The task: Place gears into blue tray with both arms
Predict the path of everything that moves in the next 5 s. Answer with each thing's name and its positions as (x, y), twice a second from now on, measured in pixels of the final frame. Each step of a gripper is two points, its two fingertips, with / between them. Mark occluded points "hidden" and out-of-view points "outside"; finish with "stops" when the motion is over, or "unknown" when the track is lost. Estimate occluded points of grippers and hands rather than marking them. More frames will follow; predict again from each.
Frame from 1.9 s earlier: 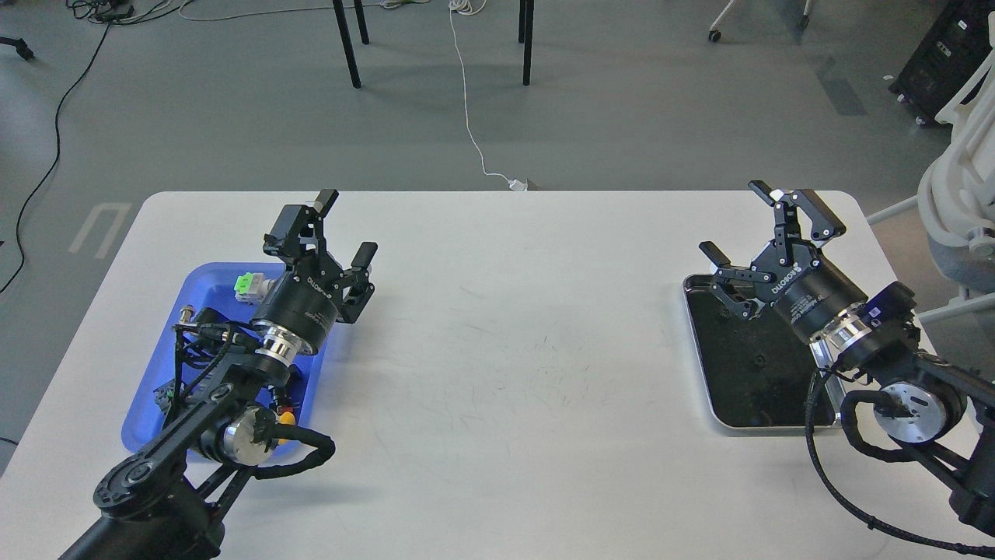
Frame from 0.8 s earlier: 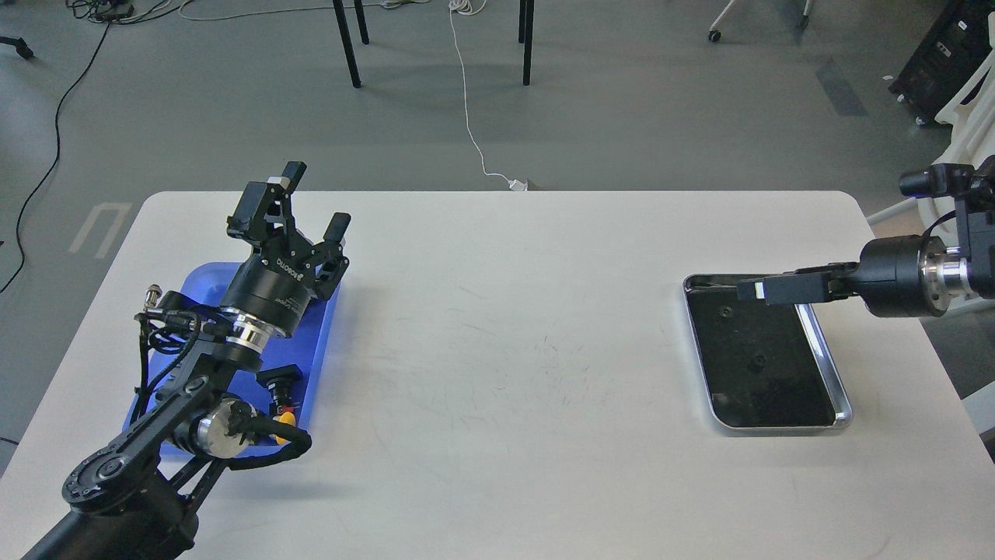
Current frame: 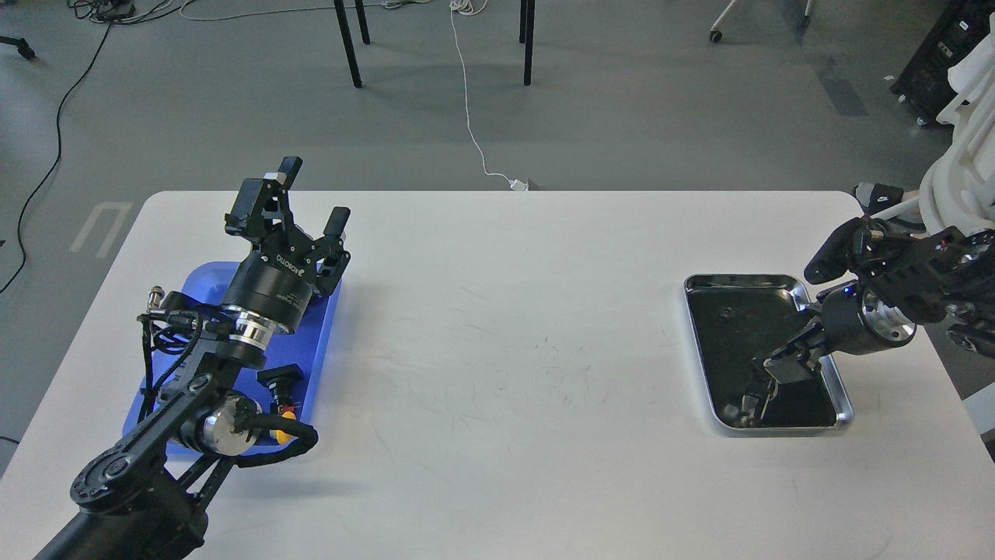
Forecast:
small black gear: (757, 361) (757, 361) (757, 361) (749, 349) (680, 307) (569, 326) (519, 365) (504, 379) stops
robot's left gripper: (293, 162)/(341, 208) (293, 163)/(341, 208) (289, 161)/(338, 206) (283, 158)/(333, 203) (283, 158)/(332, 204) (281, 159)/(330, 204) (273, 157)/(323, 202) (272, 159)/(323, 203) (272, 159)/(322, 204) (270, 158)/(321, 203) (284, 156)/(330, 202)
robot's right gripper: (762, 364)/(788, 330) (756, 370)/(777, 341) (749, 370)/(760, 356) (755, 367)/(758, 363) (686, 300)/(689, 295) (564, 329)/(567, 324) (511, 366)/(514, 360) (505, 382)/(508, 374) (501, 395)/(515, 363) (527, 320)/(560, 282) (656, 154)/(665, 197)

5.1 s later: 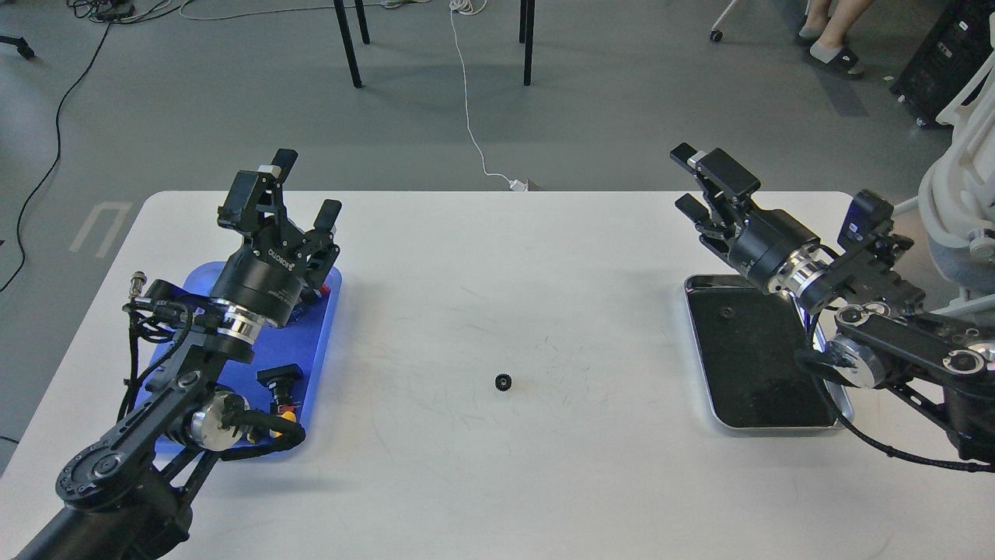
small black gear: (502, 381) (502, 381) (502, 381) hidden (502, 381) (502, 381) (463, 326) (288, 318) (208, 341) (202, 355) (208, 357)
robot's left gripper: (295, 153)/(337, 199) (521, 301)/(493, 297) (527, 359)/(500, 308) (529, 391)/(507, 343) (523, 407)/(504, 370) (508, 387)/(504, 379) (491, 334)/(488, 328) (278, 302)/(273, 296) (199, 338)/(192, 332) (203, 355)/(192, 345) (230, 363)/(193, 331)
robot's right gripper: (697, 151)/(693, 199) (791, 209)/(745, 260) (796, 241)/(747, 290) (812, 233)/(761, 283) stops

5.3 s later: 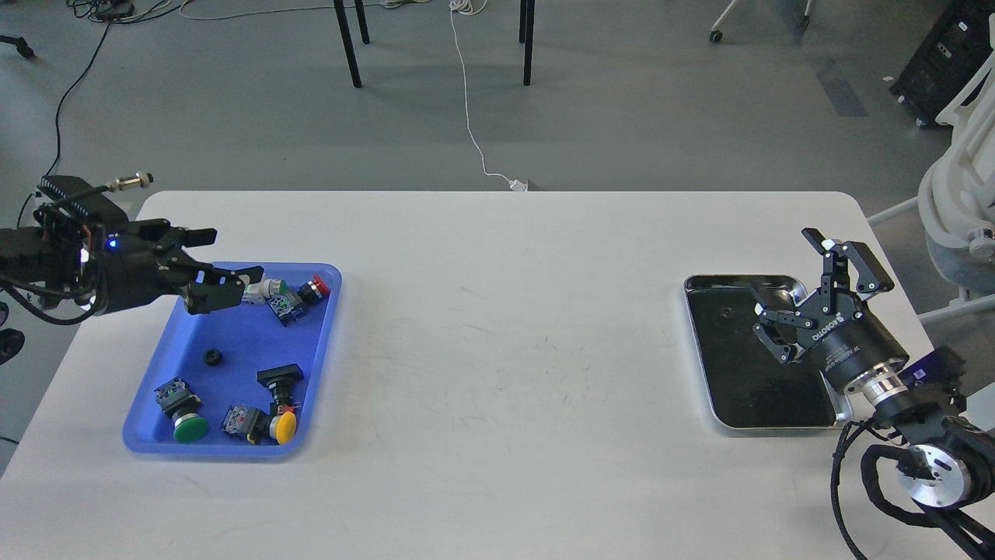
robot's left gripper: (254, 283)/(211, 249) (365, 128)/(363, 171) (321, 160)/(359, 210) (322, 166)/(362, 215) (328, 168)/(368, 217) stops
robot's right gripper: (806, 230)/(754, 280) (798, 209)/(753, 262) (749, 236)/(774, 261) (739, 281)/(786, 263) (724, 311)/(767, 287) (708, 313)/(737, 295) (715, 317)/(737, 303) (720, 317)/(742, 303) (712, 322)/(734, 308) (713, 319)/(724, 313) (724, 309)/(735, 302)

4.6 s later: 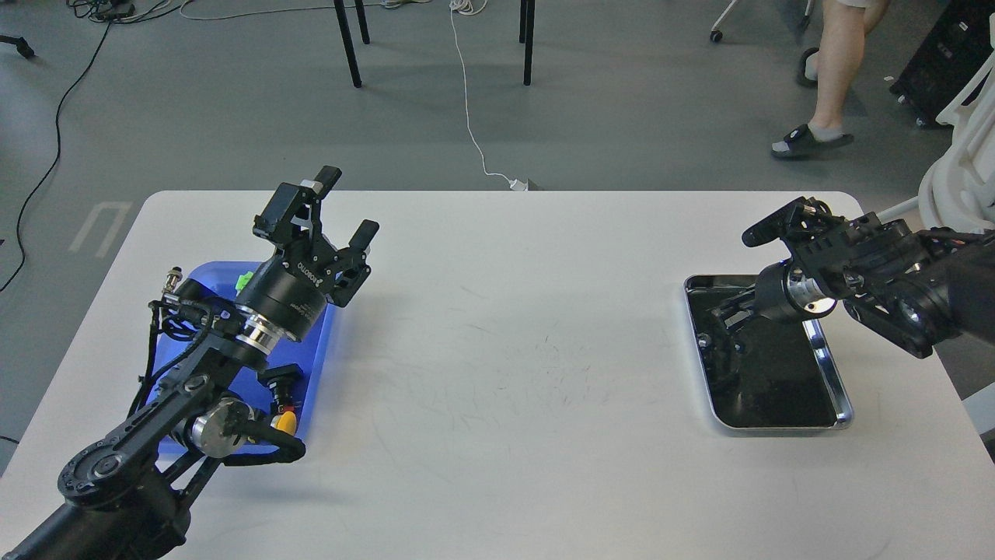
small black gear: (721, 314) (734, 288) (590, 280) (500, 339) (500, 359) (505, 366) stops
robot's left gripper: (332, 172)/(371, 222) (332, 171)/(370, 221) (305, 159)/(349, 209) (276, 158)/(322, 208) (276, 166)/(321, 215) (276, 168)/(322, 217) (273, 165)/(319, 213) (333, 173)/(358, 218) (519, 292)/(483, 271) (547, 365)/(525, 312) (523, 379)/(507, 340)
robot's right gripper: (715, 319)/(725, 313) (729, 291)/(740, 284) (597, 279)/(606, 270) (499, 344)/(507, 333) (500, 365)/(508, 354) (495, 381)/(516, 349) (475, 261)/(516, 248) (711, 151)/(691, 205) (804, 218)/(752, 266) (811, 226)/(758, 273) (813, 227)/(759, 275)

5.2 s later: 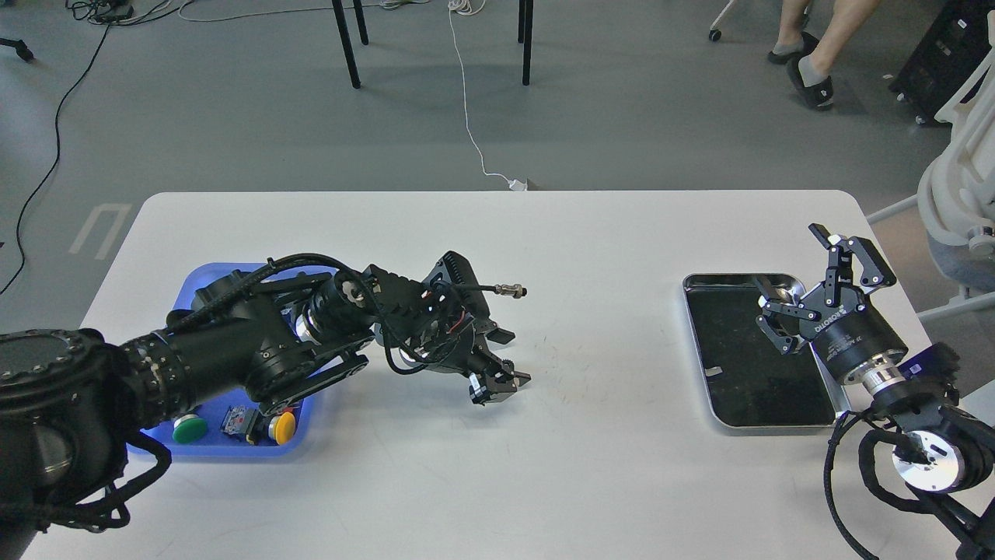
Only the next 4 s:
small black gear: (505, 367) (505, 367) (470, 339) (345, 242) (218, 324) (229, 322) (233, 327) hidden hidden
robot's left gripper: (526, 379)/(511, 343) (515, 376)/(508, 360) (513, 357)/(510, 350) (341, 238)/(335, 232) (221, 321)/(213, 316) (237, 320)/(227, 314) (250, 330)/(210, 307) (311, 180)/(271, 184) (324, 166)/(348, 216)

